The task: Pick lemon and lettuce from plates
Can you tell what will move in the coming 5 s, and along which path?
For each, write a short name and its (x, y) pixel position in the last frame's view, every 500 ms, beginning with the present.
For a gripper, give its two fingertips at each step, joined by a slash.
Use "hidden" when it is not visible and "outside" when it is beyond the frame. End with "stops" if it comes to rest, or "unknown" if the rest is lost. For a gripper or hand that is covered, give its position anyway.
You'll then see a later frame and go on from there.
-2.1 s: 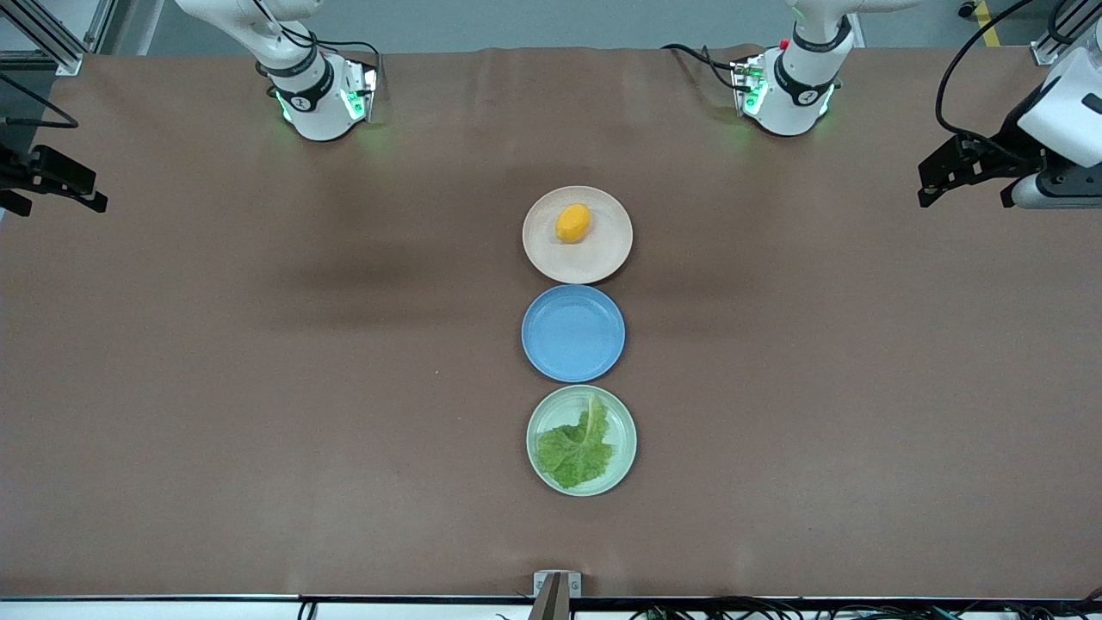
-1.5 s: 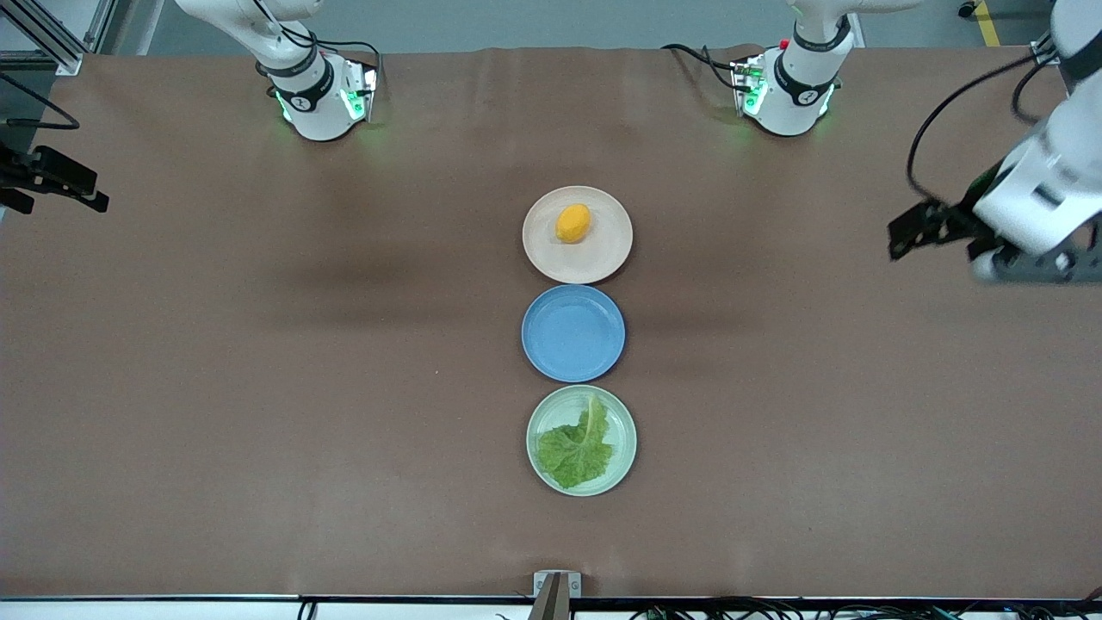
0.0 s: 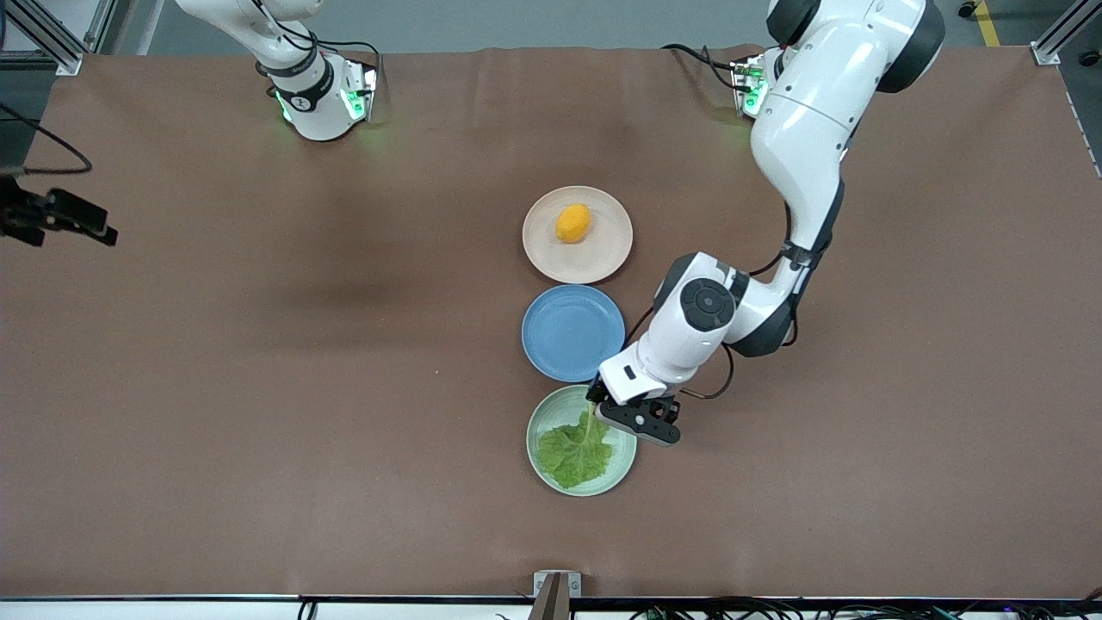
yellow lemon: (573, 222) (573, 222) (573, 222) (573, 222) (573, 222) (573, 222) (573, 222) (573, 222) (573, 225) (507, 276) (429, 335)
green lettuce leaf: (577, 446) (577, 446) (577, 446) (577, 448) (582, 450) (619, 451) (691, 435) (762, 406) (815, 391) (827, 390) (831, 391)
robot's left gripper: (597, 412)/(639, 429) (573, 412)/(607, 425) (578, 416)/(601, 425) (583, 419)/(594, 423) (598, 426)/(599, 427) (641, 426)/(643, 426) (705, 401)/(707, 401) (779, 371)/(781, 371) (827, 356)/(829, 356) (845, 362)/(847, 362) (840, 359)/(842, 359)
robot's right gripper: (44, 239)/(112, 239) (101, 296)/(162, 297) (175, 279)/(230, 293) (336, 238)/(385, 261) (461, 195)/(506, 216) (536, 196)/(574, 215) (556, 206)/(591, 226) (558, 209)/(591, 228) (562, 216)/(587, 232) (546, 242)/(570, 256) (434, 321)/(463, 332)

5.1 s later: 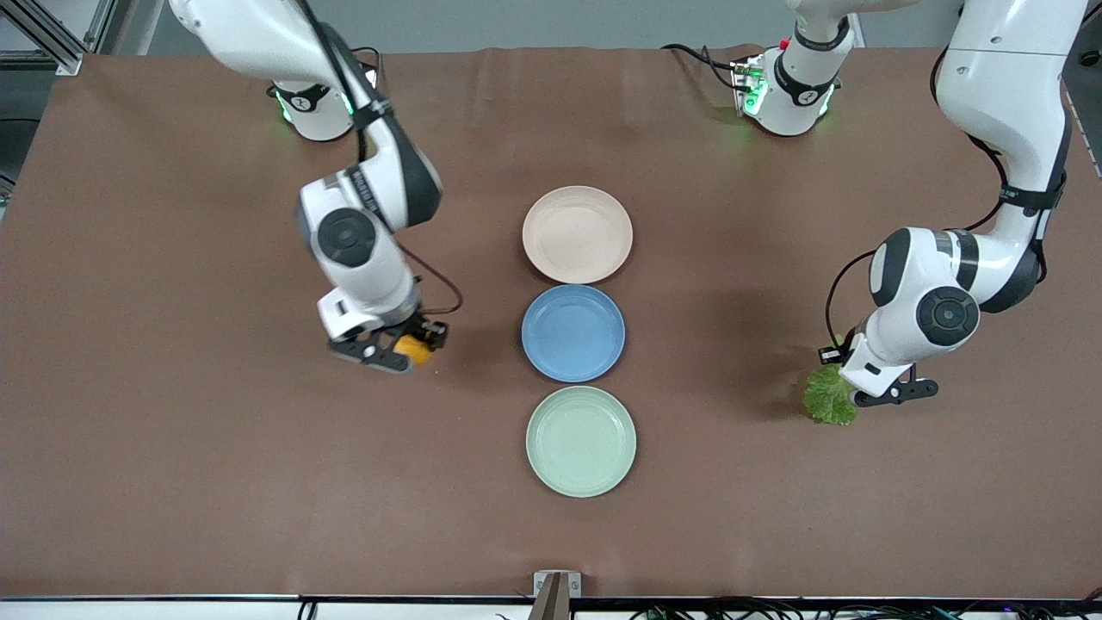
yellow lemon: (411, 348) (371, 356) (330, 363) (302, 370) stops
robot's left gripper: (839, 358)/(841, 358) (823, 359)/(839, 357) (854, 369)/(909, 357) (924, 344)/(995, 333) (946, 319)/(1017, 306) (994, 300)/(1067, 291) (1017, 283)/(1094, 282) (1010, 266)/(1091, 264) (982, 225)/(1062, 224) (971, 210)/(1049, 210) (942, 209)/(1019, 210)
robot's right gripper: (403, 337)/(433, 346) (294, 367)/(326, 369) (282, 364)/(312, 362) (288, 366)/(317, 362) (287, 371)/(316, 367) (271, 377)/(316, 372) (241, 382)/(289, 376) (172, 369)/(225, 365) (142, 336)/(198, 336) (119, 324)/(179, 323) (89, 316)/(152, 315)

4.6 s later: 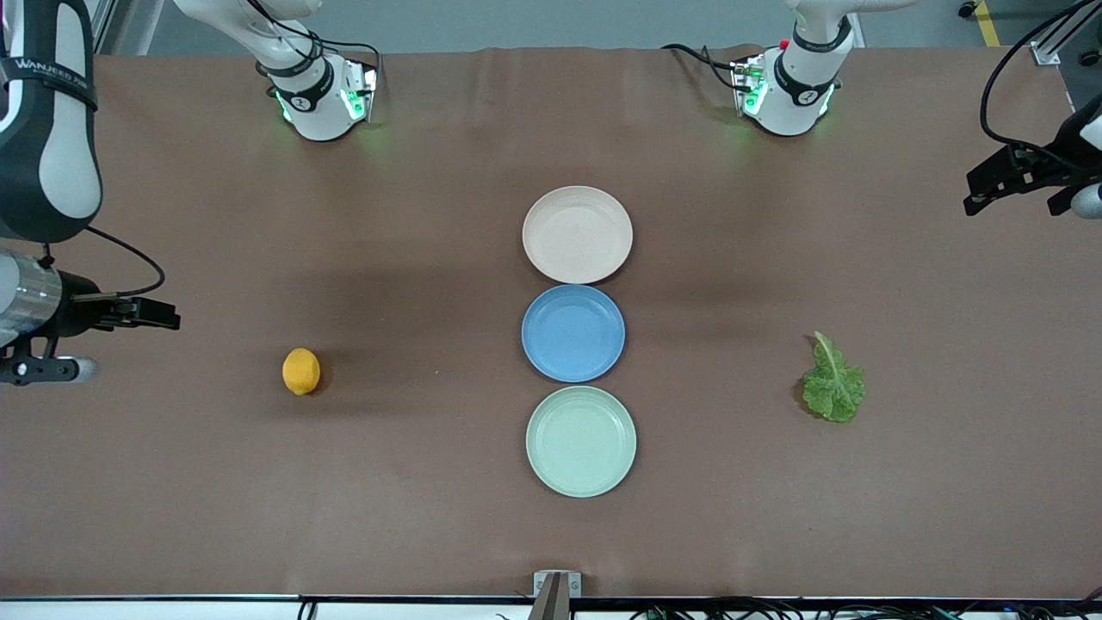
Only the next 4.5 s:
robot's left gripper: (969, 210)/(1046, 210) (942, 209)/(1019, 210) (941, 206)/(1018, 206) (927, 203)/(1004, 204) (922, 202)/(998, 203) (916, 227)/(991, 230) (920, 244)/(995, 247) (936, 216)/(1013, 217) (945, 203)/(1024, 204) (945, 215)/(1023, 215)
robot's right gripper: (113, 324)/(173, 323) (86, 315)/(149, 314) (59, 300)/(123, 301) (59, 288)/(124, 288) (50, 252)/(115, 252) (41, 223)/(108, 223) (37, 209)/(105, 208) (35, 208)/(104, 206) stops

